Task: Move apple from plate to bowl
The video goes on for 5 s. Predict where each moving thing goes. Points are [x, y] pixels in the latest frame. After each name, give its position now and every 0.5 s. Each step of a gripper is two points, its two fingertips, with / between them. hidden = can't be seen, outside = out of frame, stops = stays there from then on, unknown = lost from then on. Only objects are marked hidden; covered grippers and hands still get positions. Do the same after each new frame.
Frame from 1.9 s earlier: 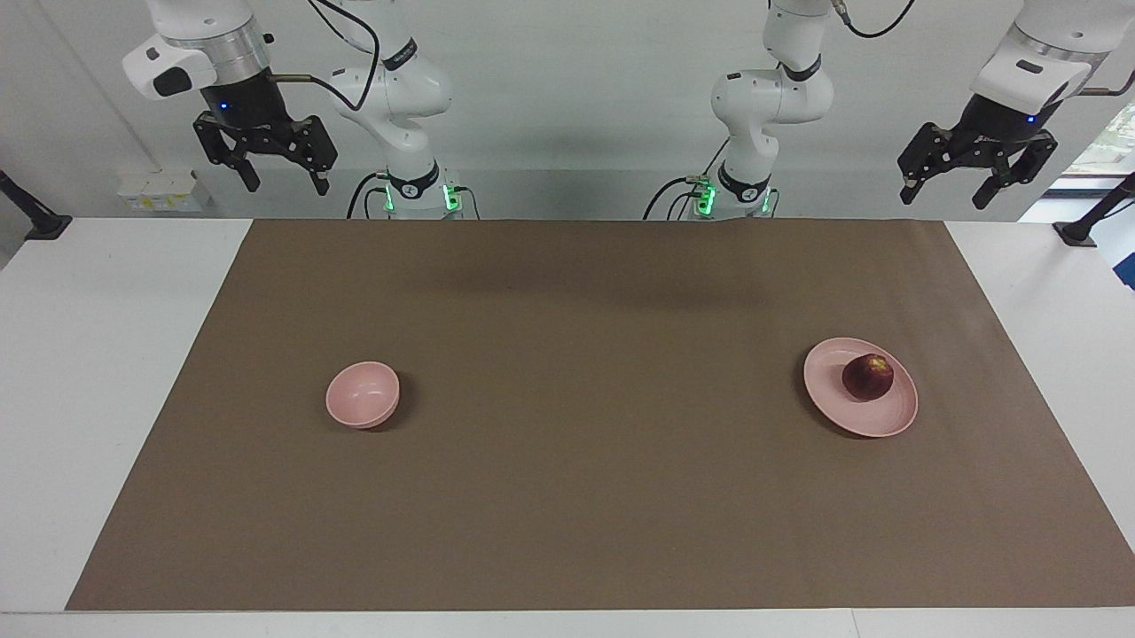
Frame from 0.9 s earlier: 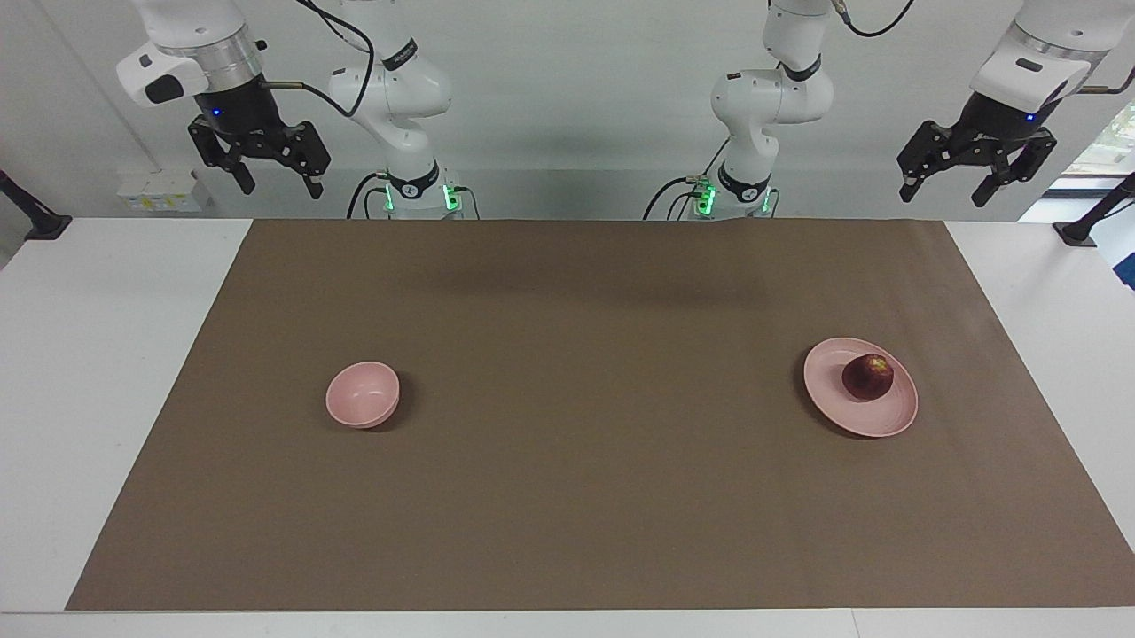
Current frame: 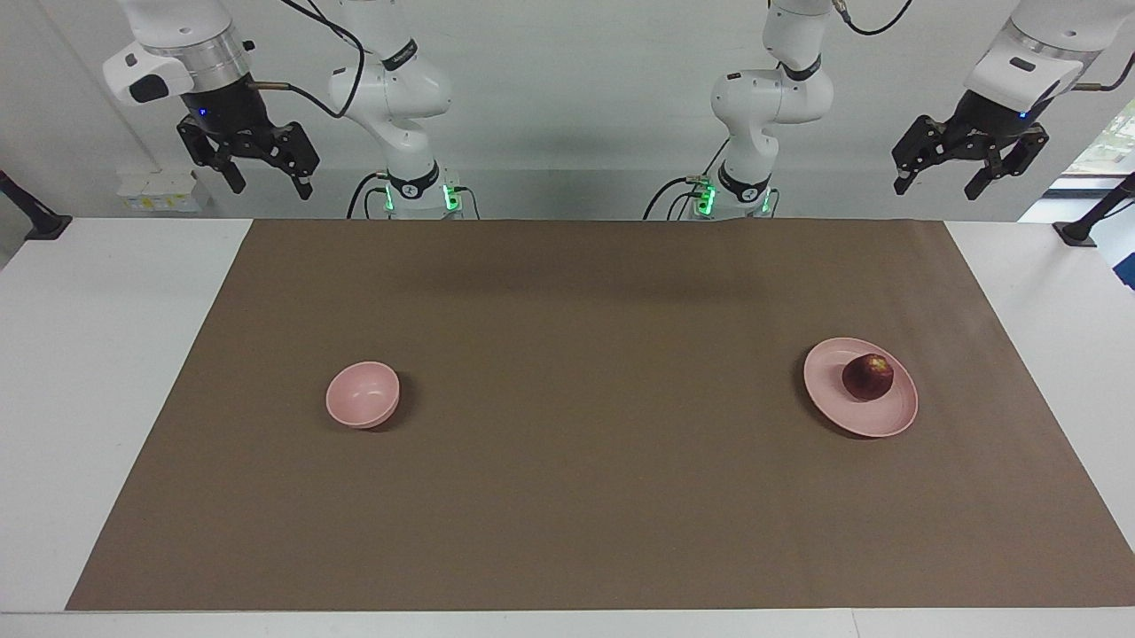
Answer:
dark red apple: [867, 376] [867, 376] [867, 376] [867, 376] [867, 376] [869, 376] [851, 361] [810, 350] [735, 339] [672, 317] [622, 294]
robot's left gripper: [905, 194]/[971, 198] [895, 235]/[958, 238] [878, 286]/[936, 289] [876, 329]/[930, 328] [855, 372]/[905, 371] [849, 379]/[890, 379] [854, 377]/[891, 377] [801, 348]/[835, 352] [724, 335]/[749, 344] [656, 310]/[673, 323] [612, 276]/[627, 294]
robot's right gripper: [241, 187]/[304, 193] [243, 187]/[306, 193] [243, 187]/[306, 193] [250, 187]/[314, 193] [249, 187]/[313, 192] [246, 187]/[310, 192] [250, 186]/[314, 192] [300, 224]/[364, 215] [403, 258]/[457, 244] [464, 246]/[510, 242] [498, 246]/[519, 268]

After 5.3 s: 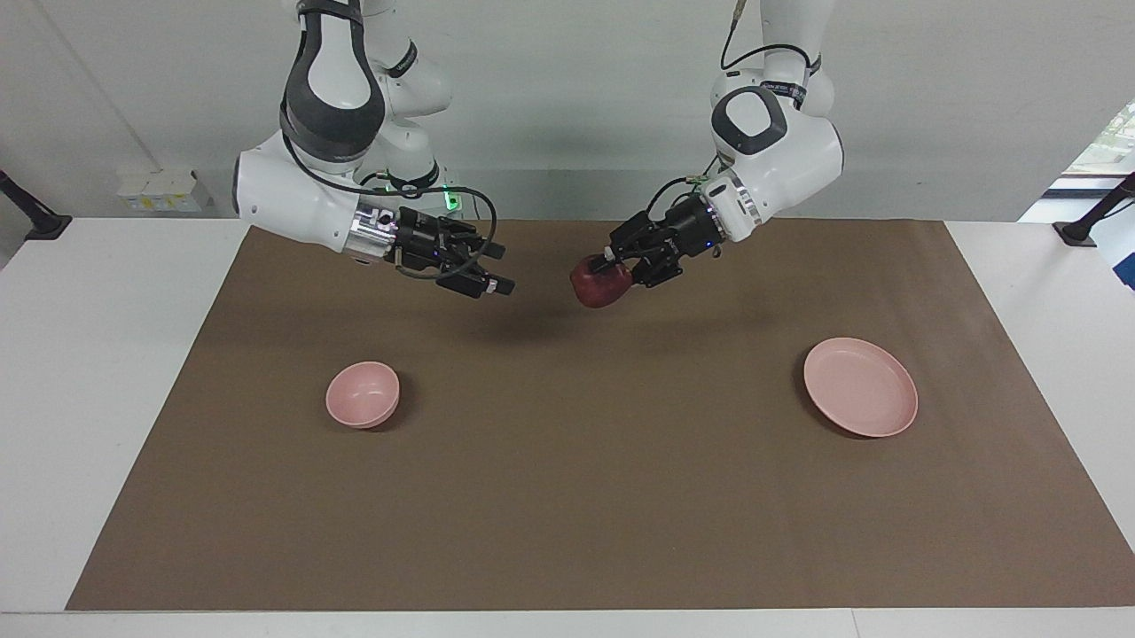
dark red apple: [599, 280] [593, 280] [589, 278] [589, 278] [584, 276] [550, 279] [508, 293] [472, 314] [414, 343] [357, 381] [355, 390]
robot's left gripper: [595, 268]/[611, 288] [583, 268]/[601, 288] [580, 267]/[598, 286] [578, 266]/[596, 286] [575, 264]/[593, 284] [572, 260]/[592, 281] [583, 260]/[612, 288] [623, 285]/[655, 310] [666, 312]/[710, 331] [721, 324]/[773, 338] [794, 295]/[856, 306]
robot's right gripper: [499, 252]/[509, 284] [544, 258]/[555, 294] [565, 254]/[578, 289] [576, 254]/[590, 287] [583, 258]/[596, 283] [566, 257]/[579, 280] [504, 275]/[522, 293] [447, 312]/[478, 321] [367, 359]/[405, 361] [336, 379]/[375, 377] [342, 383]/[380, 381]

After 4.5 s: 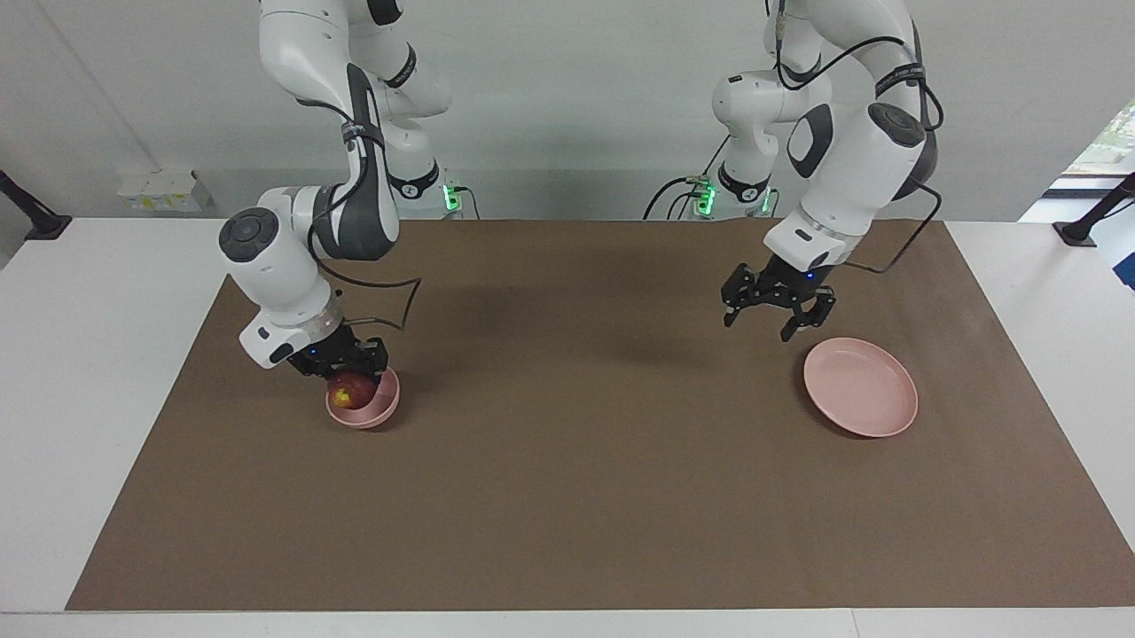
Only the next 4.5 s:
robot's left gripper: [728, 325]/[781, 339] [797, 292]/[858, 302] [807, 287]/[869, 297] [836, 291]/[897, 298] [850, 290]/[911, 296] [869, 249]/[934, 254] [870, 217]/[936, 223] [880, 198]/[946, 204] [884, 194]/[950, 198] [878, 186]/[943, 190]
robot's right gripper: [336, 380]/[375, 378] [342, 384]/[380, 382] [342, 395]/[383, 393] [335, 396]/[386, 393] [315, 364]/[370, 363] [281, 280]/[342, 280] [254, 202]/[318, 204] [256, 175]/[318, 179] stops

